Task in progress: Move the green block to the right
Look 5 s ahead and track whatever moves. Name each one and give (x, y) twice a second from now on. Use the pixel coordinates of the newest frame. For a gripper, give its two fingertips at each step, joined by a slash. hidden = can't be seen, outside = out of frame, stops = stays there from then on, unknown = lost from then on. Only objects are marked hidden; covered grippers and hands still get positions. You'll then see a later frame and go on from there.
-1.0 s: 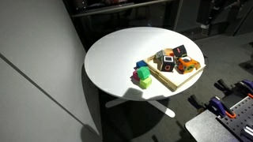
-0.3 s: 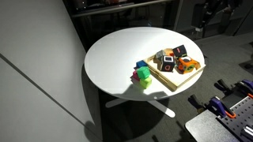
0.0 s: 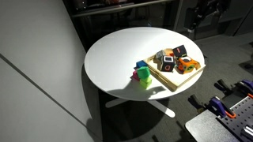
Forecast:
black robot gripper: (190, 37)/(206, 30) (176, 39)/(192, 33) (162, 42)/(178, 35) (161, 45)/(176, 38) (160, 48)/(174, 41) (153, 54)/(166, 48) (146, 60)/(157, 53) (142, 66)/(153, 58) (140, 70)/(150, 62) (139, 72)/(149, 64) (139, 73)/(148, 65)

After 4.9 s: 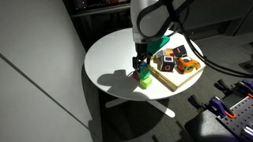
green block: (144, 73) (143, 73) (143, 73) (146, 71) (148, 68) (152, 66) (163, 65) (173, 64) (177, 70) (177, 77) (177, 77)
black robot gripper: (139, 73)/(148, 64) (140, 73)/(147, 66) (141, 73)/(146, 67) (143, 70)/(148, 64) (145, 68)/(151, 62) (148, 66)/(155, 60) (159, 64)/(166, 59) (170, 63)/(176, 58) (174, 61)/(183, 56) (172, 59)/(185, 54) (177, 58)/(194, 51)

